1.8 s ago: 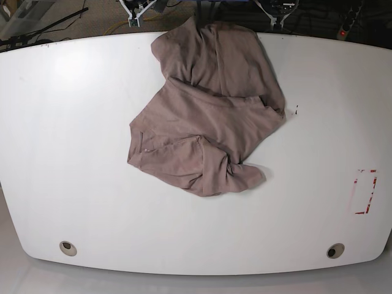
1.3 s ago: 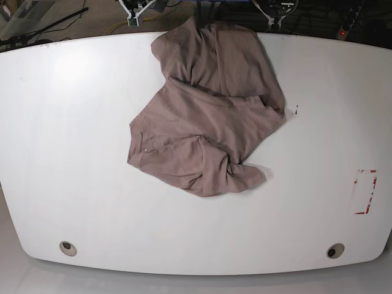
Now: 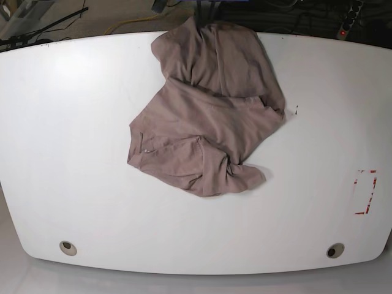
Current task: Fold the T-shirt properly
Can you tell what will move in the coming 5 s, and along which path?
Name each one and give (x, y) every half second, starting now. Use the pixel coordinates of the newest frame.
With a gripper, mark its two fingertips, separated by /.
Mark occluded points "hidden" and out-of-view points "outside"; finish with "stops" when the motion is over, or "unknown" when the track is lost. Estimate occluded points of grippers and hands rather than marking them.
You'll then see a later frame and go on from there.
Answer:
robot's left gripper: outside (316, 1)/outside (328, 24)/(302, 22) (334, 52)/(302, 49) (335, 63)/(302, 60) (334, 63)/(301, 60) (334, 64)/(301, 61) (332, 68)/(299, 65) (294, 59)/(263, 47) (279, 71)/(250, 59) (263, 67)/(235, 54)
robot's right gripper: outside outside (123, 18)/(108, 20) (129, 49)/(101, 51) (137, 85)/(111, 87) (144, 117)/(126, 114) (161, 113)/(147, 105) (171, 111)/(165, 109) (154, 118)/(154, 118) stops

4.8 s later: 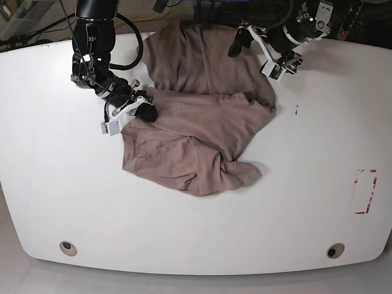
mauve T-shirt: (200, 111) (199, 111) (198, 110) (203, 110) (222, 113) (239, 141) (254, 208) (243, 238) (232, 219) (231, 180) (231, 151)
robot's left gripper: (262, 71)/(234, 56) (261, 64)/(234, 51) (239, 60)/(231, 56) (256, 71)/(255, 71) (290, 102)/(290, 102) (315, 155)/(315, 155) (360, 231)/(359, 231) outside (361, 216)/(360, 216) (331, 138)/(331, 137) (336, 95)/(335, 94)
robot's right gripper: (152, 120)/(152, 119) (151, 120)/(151, 120) (151, 120)/(151, 120) (142, 129)/(141, 129) (125, 156)/(125, 156) (116, 203)/(116, 203) (106, 272)/(105, 272) outside (106, 251)/(106, 251) (111, 175)/(111, 175) (113, 124)/(113, 124)

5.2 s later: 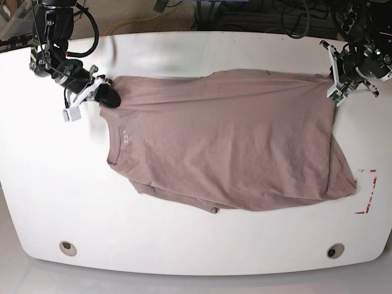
mauve T-shirt: (229, 140) (229, 135) (228, 129) (228, 124) (228, 124) (228, 124) (227, 124) (225, 128) (220, 141) stops
robot's left gripper: (332, 81)/(332, 80) (335, 78)/(335, 77) (338, 78)/(328, 71) (339, 79)/(321, 64) (354, 80)/(334, 66) (370, 99)/(349, 88) (377, 100)/(356, 90) (381, 98)/(360, 88) (377, 96)/(356, 86) (369, 105)/(348, 94) (329, 125)/(308, 112)
robot's right gripper: (114, 106)/(114, 106) (116, 87)/(116, 87) (119, 80)/(109, 80) (112, 100)/(97, 100) (110, 148)/(97, 145) (121, 185)/(106, 181) (148, 181)/(132, 180) (149, 186)/(148, 186) (143, 217)/(134, 218) (131, 194)/(108, 196) (116, 160)/(93, 162)

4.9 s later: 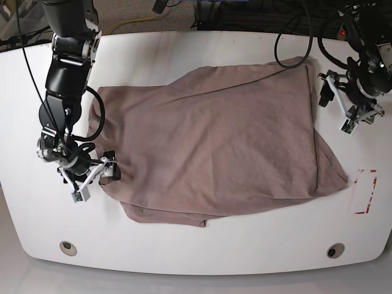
mauve T-shirt: (219, 143) (219, 143) (218, 143) (216, 138) (213, 128) (213, 125) stops
robot's left gripper: (342, 123)/(320, 111) (296, 119)/(276, 104) (311, 114)/(291, 99) (311, 104)/(291, 89) (326, 100)/(306, 86) (337, 109)/(316, 96) (336, 109)/(315, 96) (336, 108)/(315, 95) (336, 108)/(315, 95) (341, 124)/(315, 109) (365, 150)/(334, 149)
robot's right gripper: (117, 175)/(93, 177) (104, 135)/(80, 137) (105, 131)/(103, 131) (109, 103)/(108, 103) (116, 78)/(107, 80) (114, 116)/(90, 120) (104, 155)/(83, 154) (101, 173)/(84, 167) (120, 179)/(104, 174) (123, 180)/(119, 179) (119, 182)/(118, 182)

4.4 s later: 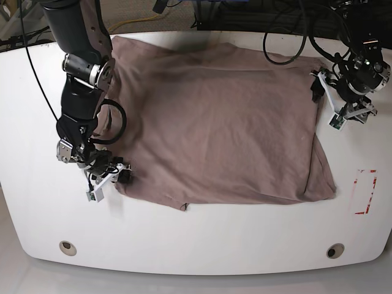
mauve T-shirt: (213, 125) (212, 125) (211, 125) (211, 125) (210, 124) (210, 124) (212, 121) (213, 107) (213, 103) stops
robot's left gripper: (338, 120)/(316, 107) (363, 149)/(331, 147) (360, 154)/(333, 159) (338, 160)/(314, 167) (328, 170)/(314, 182) (316, 171)/(311, 176) (324, 167)/(323, 167) (346, 140)/(345, 140) (357, 135)/(334, 136) (350, 135)/(329, 138) (332, 148)/(312, 151)
robot's right gripper: (125, 180)/(116, 179) (119, 183)/(118, 183) (119, 181)/(118, 181) (119, 180)/(118, 180) (120, 175)/(118, 175) (120, 175)/(119, 175) (120, 174)/(119, 174) (108, 167)/(106, 167) (113, 159)/(112, 159) stops

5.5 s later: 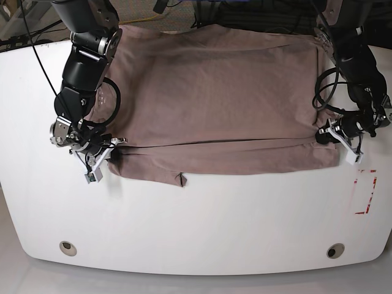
mauve T-shirt: (213, 102) (217, 150) (222, 197) (227, 245) (242, 256) (213, 184) (212, 159) (213, 137) (222, 129) (228, 123) (234, 118)
robot's left gripper: (323, 144)/(321, 144) (334, 158)/(334, 158) (353, 195)/(352, 195) outside outside (359, 196)/(358, 196) (338, 121)/(337, 120) (334, 90)/(333, 90) (354, 94)/(344, 86) (388, 98)/(366, 87) (379, 105)/(357, 93)
robot's right gripper: (114, 158)/(113, 158) (113, 169)/(112, 169) (98, 212)/(97, 212) outside outside (79, 192)/(78, 192) (91, 119)/(90, 119) (107, 89)/(96, 92) (96, 83)/(83, 86) (78, 80)/(65, 83) (87, 85)/(74, 88)

